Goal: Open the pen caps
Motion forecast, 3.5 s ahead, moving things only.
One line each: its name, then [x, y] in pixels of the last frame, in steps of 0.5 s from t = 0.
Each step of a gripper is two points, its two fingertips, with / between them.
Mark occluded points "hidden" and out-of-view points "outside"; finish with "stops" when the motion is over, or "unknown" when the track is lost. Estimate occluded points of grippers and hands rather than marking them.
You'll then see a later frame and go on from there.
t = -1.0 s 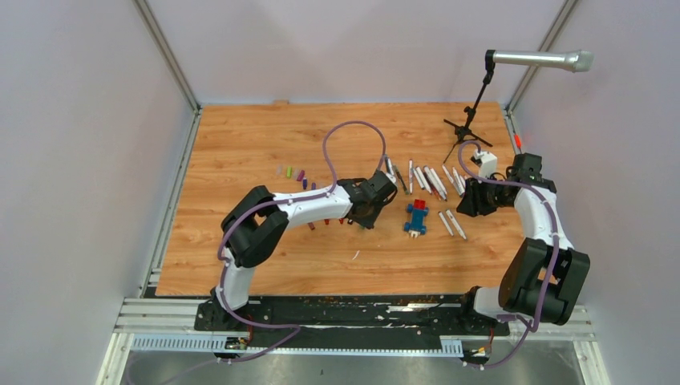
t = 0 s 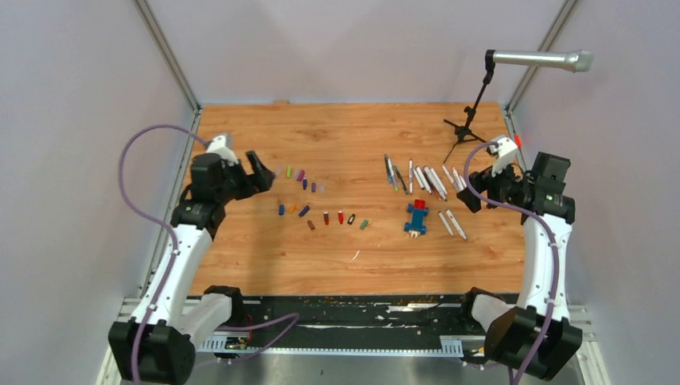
robot's left gripper: [249, 183]/[274, 175] [229, 168]/[256, 160] [226, 164]/[254, 157] [227, 170]/[256, 164] [226, 174]/[256, 172] [228, 177]/[259, 175] stops
robot's right gripper: [457, 194]/[478, 182] [462, 158]/[492, 146] [465, 156]/[497, 149] [465, 159]/[498, 152] [464, 161]/[496, 155] stops

